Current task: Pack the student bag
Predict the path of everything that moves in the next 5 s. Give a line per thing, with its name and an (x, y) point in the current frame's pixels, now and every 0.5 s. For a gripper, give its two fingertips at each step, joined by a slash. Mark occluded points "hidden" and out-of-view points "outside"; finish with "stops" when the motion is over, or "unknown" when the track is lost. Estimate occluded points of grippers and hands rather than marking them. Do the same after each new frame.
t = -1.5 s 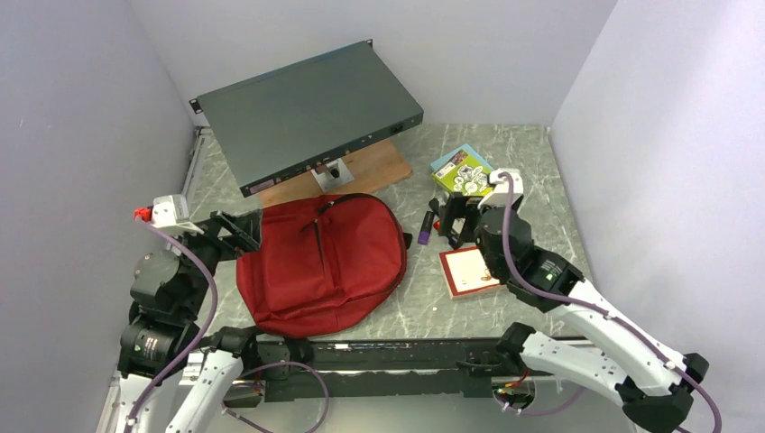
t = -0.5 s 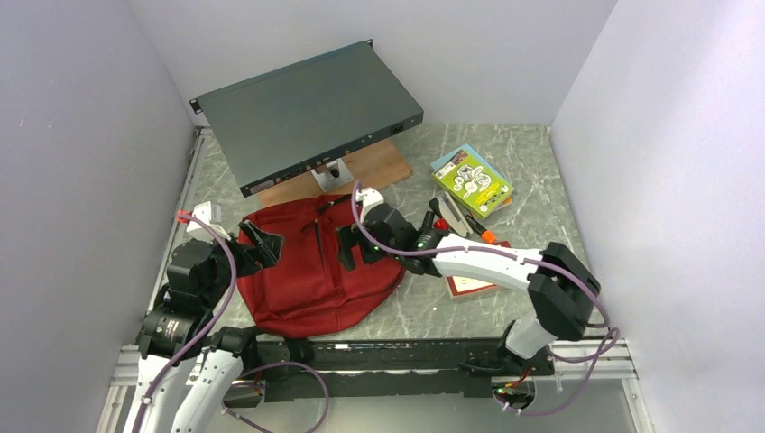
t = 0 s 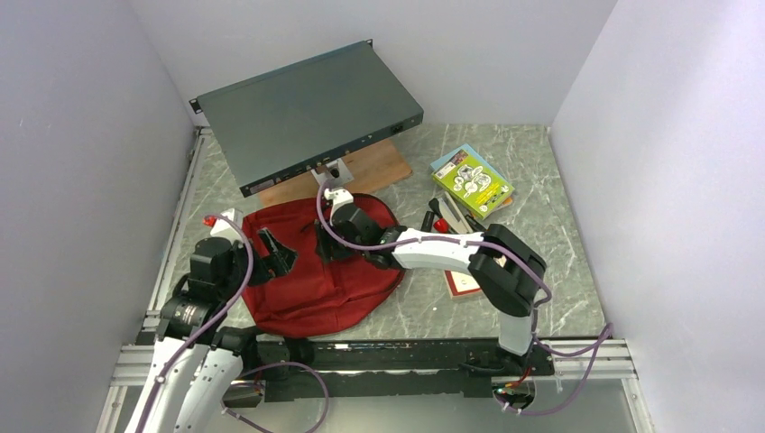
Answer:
red backpack: (322, 264) (325, 271) (328, 279) (330, 283) (330, 283) (330, 281) (330, 277) stops
left gripper: (295, 252)/(287, 273) (305, 251)/(298, 266) (314, 251)/(308, 260) (321, 250)/(316, 256) (326, 247)/(321, 253) (330, 249)/(326, 255) (336, 265)/(331, 271) (342, 286)/(336, 292) (348, 306)/(340, 312) (336, 263)/(332, 283) (336, 258)/(331, 269)
right gripper: (322, 262)/(317, 225) (330, 266)/(327, 240) (338, 269)/(336, 254) (344, 271)/(343, 264) (345, 271)/(344, 264) (345, 267)/(343, 260) (346, 260)/(344, 253) (349, 259)/(347, 252) (344, 257)/(342, 250) stops

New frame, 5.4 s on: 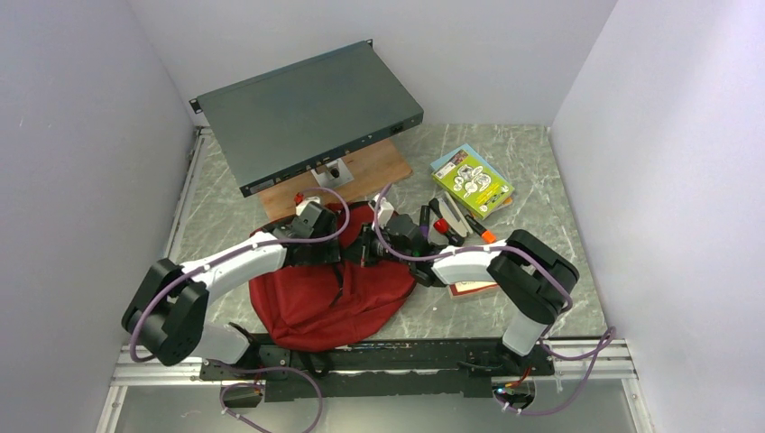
left gripper: (339, 257)/(333, 263) (336, 255)/(331, 261) (325, 252)/(321, 257) (317, 250)/(312, 255) stops
right gripper: (347, 258)/(345, 251) (347, 258)/(345, 251) (338, 262)/(337, 255) (342, 261)/(341, 254) (380, 250)/(380, 236) (420, 238)/(420, 217) (432, 243)/(431, 223) (440, 243)/(441, 222) (444, 241)/(452, 224) (450, 242)/(458, 229) (453, 243)/(460, 232)

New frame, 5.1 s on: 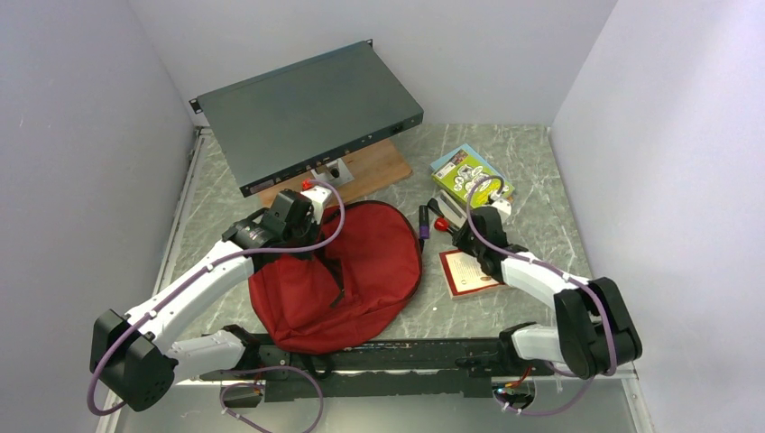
black item with red cap: (449, 231) (432, 223) (411, 216) (373, 231) (355, 241) (338, 249) hidden hidden hidden hidden hidden
right gripper: (453, 243)/(460, 232) (436, 233)/(442, 223) (415, 224)/(420, 215) (382, 238)/(384, 230) (364, 248)/(366, 240) (345, 253)/(346, 246) (328, 257)/(329, 249) (320, 262)/(324, 248) (345, 243)/(350, 232) (403, 225)/(413, 195) (411, 225)/(417, 199)

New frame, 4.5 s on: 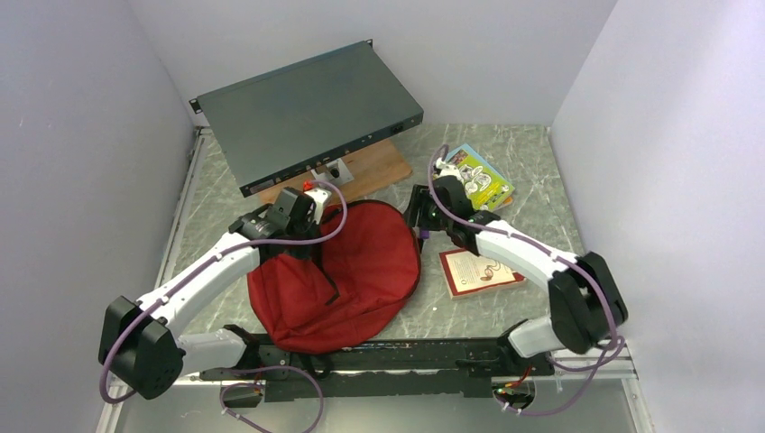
purple and black highlighter: (424, 222) (426, 219) (427, 216) (429, 213) hidden hidden hidden (322, 266) stops
right gripper: (404, 225)/(414, 195) (412, 225)/(418, 199) (419, 225)/(421, 204) (427, 225)/(425, 208) (380, 245)/(377, 231) (332, 266)/(328, 255) (323, 275)/(316, 262) (324, 269)/(317, 256) (363, 238)/(370, 214) (442, 224)/(450, 196) (454, 227)/(464, 201)

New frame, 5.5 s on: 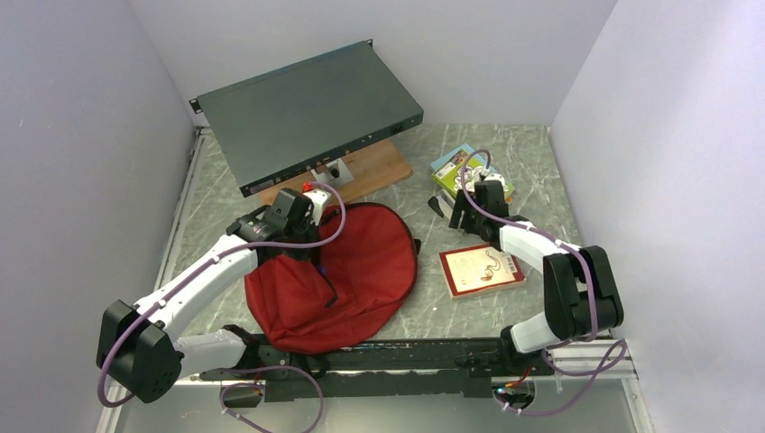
grey and black stapler: (452, 213) hidden hidden hidden (437, 214) (402, 221) (351, 261) (338, 269) (334, 266) (332, 257) hidden
right gripper: (451, 227)/(459, 202) (432, 234)/(429, 199) (432, 232)/(431, 209) (433, 231)/(435, 214) (432, 230)/(436, 214) (409, 238)/(416, 223) (364, 273)/(371, 258) (345, 278)/(347, 263) (341, 274)/(343, 259) (332, 268)/(336, 254) (318, 280)/(316, 265)

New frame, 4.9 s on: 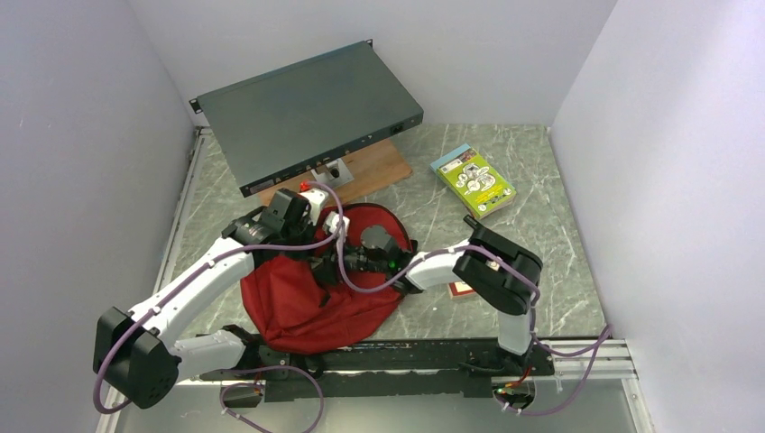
grey and black stapler: hidden (318, 273) (316, 274) (312, 277) (308, 280) (304, 278) (303, 278) (303, 278) (304, 278) hidden hidden
right gripper: (317, 281)/(314, 266) (324, 273)/(322, 260) (325, 271)/(323, 260) (320, 275)/(318, 266) (315, 279)/(313, 272) (309, 278)/(307, 270) (312, 283)/(308, 275) (322, 295)/(316, 287) (332, 307)/(325, 300) (344, 293)/(339, 287) (342, 307)/(338, 301)

